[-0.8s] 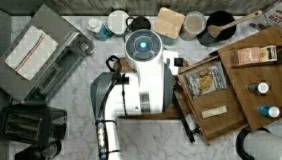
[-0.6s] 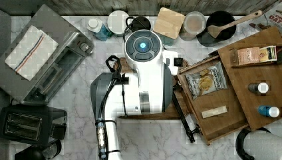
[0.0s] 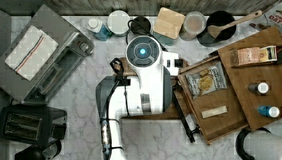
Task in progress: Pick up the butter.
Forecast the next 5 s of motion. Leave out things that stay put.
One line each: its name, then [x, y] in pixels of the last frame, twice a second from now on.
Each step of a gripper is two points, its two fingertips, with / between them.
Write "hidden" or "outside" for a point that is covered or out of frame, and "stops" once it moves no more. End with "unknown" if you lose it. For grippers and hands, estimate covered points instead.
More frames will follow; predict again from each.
gripper: [154, 74]/[151, 71] [173, 81]/[170, 78] [212, 87]/[207, 76] [229, 103]/[222, 82] [227, 100]/[221, 80] [223, 114]/[218, 95] [222, 120]/[217, 101] [219, 120]/[215, 103] [220, 121]/[216, 103] [221, 119]/[220, 106] [223, 119]/[222, 112]

